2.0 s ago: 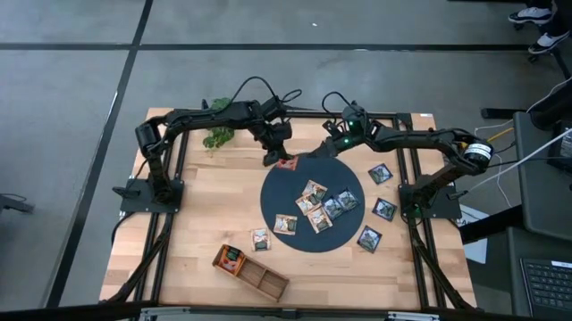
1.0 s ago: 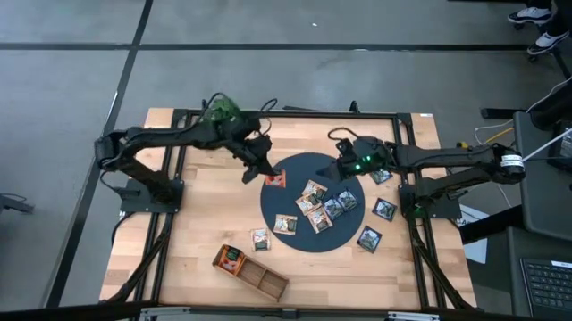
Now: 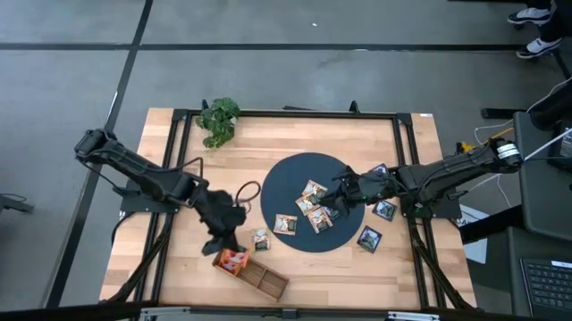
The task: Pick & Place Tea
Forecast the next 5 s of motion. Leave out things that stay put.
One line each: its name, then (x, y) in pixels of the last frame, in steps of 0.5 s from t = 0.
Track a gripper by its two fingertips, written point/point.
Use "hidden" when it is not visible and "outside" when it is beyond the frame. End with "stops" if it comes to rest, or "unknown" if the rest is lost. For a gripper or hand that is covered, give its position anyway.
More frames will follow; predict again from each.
robot's left gripper: (238, 251)/(238, 251) (232, 255)/(232, 255) (228, 256)/(228, 256) (228, 255)/(226, 259) (241, 238)/(239, 244) (274, 180)/(275, 185) (289, 178)/(290, 181) (287, 180)/(287, 183) (301, 182)/(302, 184) (302, 189)/(302, 189) (304, 202)/(304, 202)
robot's right gripper: (319, 203)/(321, 200) (321, 203)/(324, 200) (321, 201)/(324, 198) (321, 201)/(324, 198) (322, 204)/(324, 201) (323, 203)/(325, 201) (323, 198)/(327, 197) (327, 194)/(329, 194) (329, 181)/(331, 181) (334, 189)/(336, 188) (322, 195)/(328, 193)

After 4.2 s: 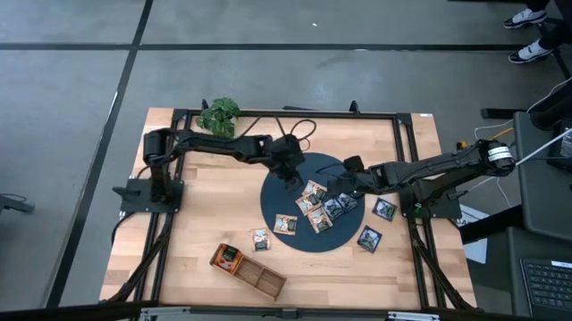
beige tea packet: (307, 203) (308, 203) (309, 203) (309, 203) (309, 203) (309, 202) (302, 203) (291, 215) (278, 244) (268, 273) (271, 274)
robot's left gripper: (303, 181)/(303, 183) (304, 195)/(304, 195) (301, 205)/(301, 205) (298, 206)/(299, 206) (299, 205)/(300, 205) (299, 205)/(300, 206) (291, 191)/(292, 192) (269, 182)/(269, 183) (251, 203)/(251, 203) (242, 214)/(242, 214) (243, 215)/(243, 216)
robot's right gripper: (336, 180)/(338, 180) (331, 190)/(334, 189) (318, 199)/(324, 197) (318, 201)/(324, 198) (314, 203)/(319, 201) (316, 202)/(316, 202) (310, 203)/(310, 203) (298, 208)/(299, 208) (282, 246)/(282, 246) (275, 273)/(275, 273) (278, 268)/(278, 268)

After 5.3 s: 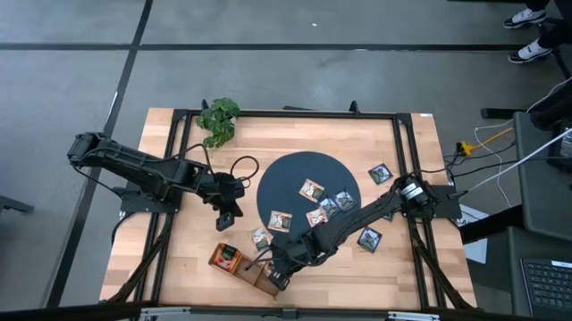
beige tea packet: (280, 221) (280, 221) (280, 221) (280, 221) (280, 221) (281, 221) (282, 221) (282, 221) (282, 220) (279, 224) (271, 234)
robot's left gripper: (243, 215)/(243, 216) (248, 213)/(248, 213) (260, 221)/(260, 221) (271, 226)/(271, 226) (275, 223)/(275, 223) (274, 222)/(274, 222) (274, 222)/(274, 222) (274, 222)/(274, 222) (277, 221)/(277, 221) (274, 223)/(274, 223) (262, 216)/(262, 216)
robot's right gripper: (278, 269)/(279, 268) (275, 248)/(280, 242) (283, 237)/(286, 235) (290, 232)/(292, 231) (296, 223)/(298, 222) (295, 219)/(301, 218) (287, 218)/(296, 218) (286, 218)/(292, 219) (289, 219)/(290, 219) (290, 219)/(290, 219) (275, 232)/(275, 232)

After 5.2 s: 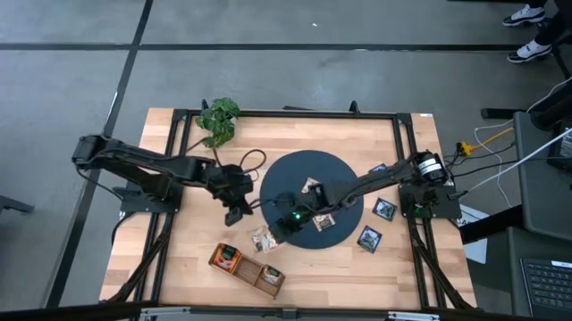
orange tea packet: (225, 258) (225, 258) (225, 258) (225, 258) (225, 258) (227, 257) (239, 253) (251, 247) (262, 242) (269, 238) (269, 238)
wooden compartment box: (247, 270) (247, 270) (247, 270) (247, 270) (247, 270) (249, 270) (258, 269) (269, 267) (276, 263) (281, 261) (281, 261)
beige tea packet: (272, 276) (272, 276) (272, 276) (272, 276) (272, 276) (273, 276) (280, 279) (287, 281) stops
beige tea packet: (267, 238) (270, 254) (273, 274) (271, 262) (283, 256) (293, 251) (298, 254) (301, 258) (296, 261) (289, 261) (282, 248)
beige tea packet: (260, 238) (260, 238) (260, 238) (260, 238) (260, 238) (260, 238) (261, 236) (265, 233) (277, 227) (286, 223) (286, 223)
robot's left gripper: (252, 213)/(252, 214) (245, 213)/(245, 214) (237, 213)/(237, 213) (225, 219)/(225, 219) (207, 243)/(207, 243) (207, 287)/(207, 287) (226, 285)/(226, 285) (241, 263)/(241, 263) (259, 252)/(259, 252) (261, 248)/(261, 249) (269, 234)/(271, 241)
robot's right gripper: (276, 235)/(276, 235) (280, 247)/(280, 247) (281, 266)/(281, 266) (278, 254)/(278, 254) (285, 246)/(285, 246) (299, 246)/(299, 246) (302, 248)/(302, 248) (306, 252)/(306, 252) (302, 249)/(302, 249) (296, 252)/(296, 252) (289, 241)/(289, 241)

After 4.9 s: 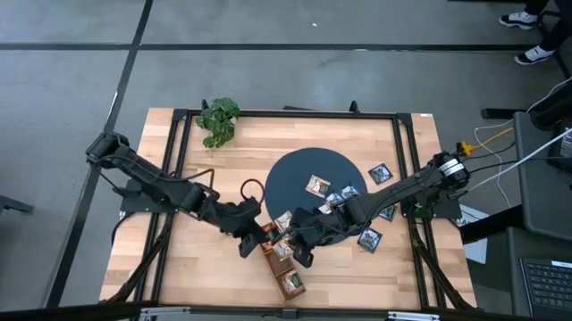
beige tea packet: (284, 249) (274, 244) (274, 244) (274, 243) (276, 244) (279, 246) (289, 270) (293, 282) stops
robot's left gripper: (267, 236)/(268, 241) (273, 231)/(275, 239) (271, 235)/(272, 238) (273, 243)/(273, 243) (275, 240)/(275, 240) (270, 238)/(270, 240) (254, 230)/(255, 235) stops
robot's right gripper: (291, 242)/(291, 242) (280, 238)/(280, 238) (278, 239)/(278, 238) (285, 245)/(287, 238) (286, 245)/(287, 240) (290, 250)/(290, 250) (306, 274)/(306, 274) (302, 279)/(302, 279) (301, 280)/(301, 280) (302, 279)/(303, 278) (302, 273)/(307, 269)

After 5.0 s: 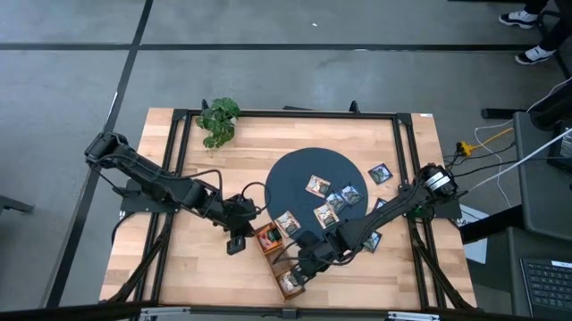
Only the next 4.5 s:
beige tea packet: (288, 224) (287, 223) (287, 223) (288, 223) (289, 223) (291, 222) (291, 222) (291, 222) (291, 223) (290, 236)
robot's left gripper: (254, 230)/(254, 235) (273, 207)/(273, 210) (283, 215)/(283, 216) (282, 220)/(282, 221) (283, 217)/(283, 217) (285, 216)/(285, 216) (285, 216)/(285, 216) (285, 217)/(286, 218) (282, 214)/(282, 214) (268, 212)/(268, 212)
robot's right gripper: (302, 273)/(307, 269) (301, 256)/(306, 254) (301, 241)/(303, 241) (296, 234)/(300, 234) (296, 231)/(303, 232) (298, 226)/(305, 228) (297, 223)/(302, 225) (300, 224)/(300, 224) (299, 223)/(299, 223) (298, 231)/(298, 231)

